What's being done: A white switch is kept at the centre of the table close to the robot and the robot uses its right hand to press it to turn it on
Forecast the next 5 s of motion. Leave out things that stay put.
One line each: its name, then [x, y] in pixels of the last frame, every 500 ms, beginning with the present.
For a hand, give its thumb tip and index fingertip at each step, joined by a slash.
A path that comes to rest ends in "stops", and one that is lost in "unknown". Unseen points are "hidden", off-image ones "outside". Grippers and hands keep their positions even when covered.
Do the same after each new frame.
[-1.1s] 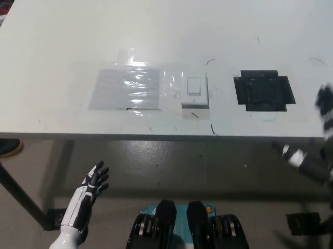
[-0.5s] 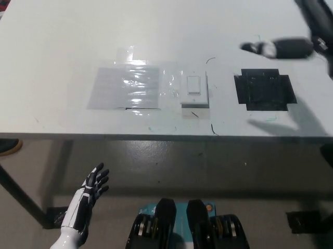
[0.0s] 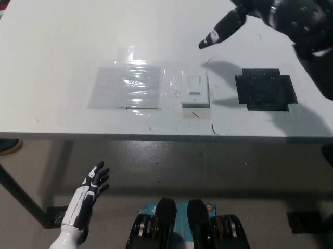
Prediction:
left robot hand: [100, 172]/[102, 162] [102, 170]/[103, 159] [103, 168]/[103, 157] [105, 168]/[103, 156] [107, 169]/[102, 156] [109, 170]/[102, 156] [109, 171]/[102, 157] [108, 172]/[102, 159] [109, 176]/[102, 162] [109, 166]/[102, 152] [107, 156]/[103, 142]
right robot hand: [199, 47]/[190, 0] [192, 84]/[169, 35] [198, 99]/[175, 57] [204, 105]/[179, 65] [207, 113]/[182, 75] [210, 121]/[184, 83] [211, 124]/[185, 87] [212, 126]/[185, 90] [216, 121]/[190, 84] [251, 48]/[240, 19] [304, 32]/[310, 10]

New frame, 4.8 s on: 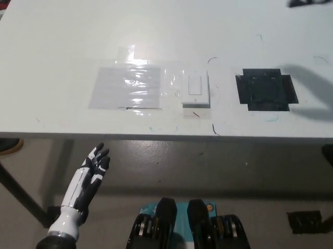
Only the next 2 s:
left robot hand: [108, 157]/[102, 144] [105, 155]/[104, 140] [106, 173]/[104, 161] [108, 188]/[106, 176] [111, 194]/[108, 180]
right robot hand: [288, 6]/[294, 0] [327, 72]/[332, 26] [277, 174]/[292, 125] [248, 237]/[269, 187] [249, 240]/[272, 190]

